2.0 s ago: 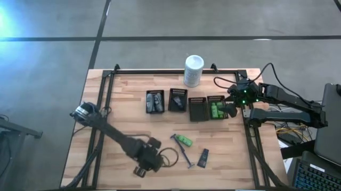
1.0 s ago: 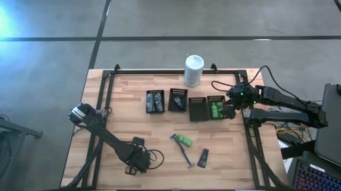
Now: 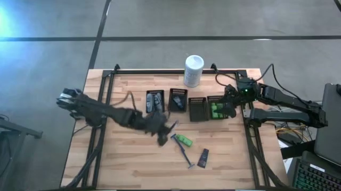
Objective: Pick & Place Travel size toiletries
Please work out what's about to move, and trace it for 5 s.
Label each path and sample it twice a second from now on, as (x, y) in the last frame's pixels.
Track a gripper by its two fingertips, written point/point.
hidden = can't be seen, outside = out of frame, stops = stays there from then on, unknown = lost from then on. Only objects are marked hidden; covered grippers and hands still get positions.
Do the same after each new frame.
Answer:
blue disposable razor: (172, 127) (187, 114) (202, 100) (206, 97) (204, 95) (200, 99) (198, 106) (197, 109) stops
robot's left gripper: (170, 130)/(170, 131) (191, 96)/(191, 96) (205, 102)/(205, 102) (207, 103)/(207, 104) (202, 101)/(204, 103) (183, 105)/(188, 110) (168, 105)/(174, 110) (162, 105)/(166, 112) (161, 108)/(162, 117) (160, 111)/(162, 118) (154, 115)/(156, 122)
robot's right gripper: (214, 111)/(214, 104) (209, 104)/(206, 96) (206, 104)/(202, 95) (203, 101)/(201, 95) (199, 100)/(199, 99) (195, 100)/(196, 99) (195, 108)/(196, 108) (194, 110)/(198, 109) (196, 131)/(201, 129) (189, 145)/(193, 140) (182, 156)/(187, 151)

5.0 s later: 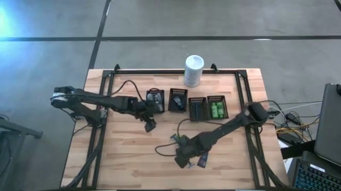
blue disposable razor: (187, 159) (187, 159) (188, 159) (190, 156) (197, 132) (202, 110) (202, 110) stops
robot's left gripper: (154, 115)/(156, 122) (152, 117)/(154, 125) (153, 117)/(153, 125) (153, 117)/(153, 125) (149, 108)/(150, 117) (144, 91)/(147, 99) (144, 90)/(147, 98) (142, 91)/(146, 99) (140, 97)/(143, 105) (139, 104)/(142, 111) (139, 104)/(141, 111)
robot's right gripper: (182, 156)/(187, 151) (180, 158)/(186, 154) (184, 157)/(186, 155) (188, 165)/(189, 165) (195, 124)/(196, 124) (199, 105)/(200, 105) (199, 103)/(202, 102) (189, 110)/(195, 107) (177, 146)/(181, 142) (173, 150)/(178, 146) (174, 148)/(183, 142)

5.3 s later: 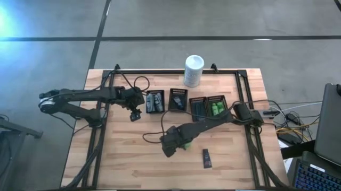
blue disposable razor: (178, 142) (178, 143) hidden hidden hidden (200, 110) stops
small green bottle: (184, 143) (186, 141) (187, 139) (187, 138) (187, 137) (187, 137) (187, 137) (187, 137) (187, 138) (192, 133) (212, 114)
robot's right gripper: (172, 148)/(180, 143) (174, 146)/(179, 142) (178, 142)/(178, 142) (193, 113)/(193, 113) (199, 110)/(200, 110) (194, 111)/(201, 109) (177, 134)/(185, 128) (182, 140)/(185, 132) (184, 143)/(189, 136) (189, 136)/(190, 135) (216, 112)/(219, 112)

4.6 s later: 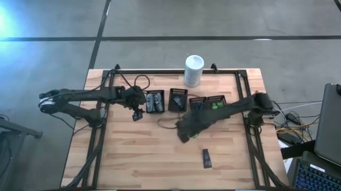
small green bottle: (193, 132) (217, 109) (217, 107) (217, 106) (217, 106) (217, 106) (218, 106) hidden (218, 107) stops
dark navy tube: (207, 159) (207, 159) (207, 159) (207, 159) (201, 154) (186, 119) (178, 98) stops
robot's left gripper: (143, 104)/(145, 111) (143, 104)/(145, 111) (143, 104)/(145, 111) (143, 104)/(145, 111) (143, 104)/(145, 111) (143, 105)/(145, 112) (142, 105)/(145, 112) (141, 107)/(142, 114) (125, 100)/(124, 108) (133, 100)/(133, 107) (136, 103)/(137, 109)
robot's right gripper: (190, 132)/(191, 131) (215, 111)/(218, 111) (209, 110)/(219, 109) (200, 153)/(212, 150) (201, 156)/(206, 154) (180, 112)/(183, 111) (175, 98)/(182, 98) (178, 115)/(183, 109) (207, 114)/(204, 102) (216, 113)/(214, 102) (211, 115)/(210, 106)

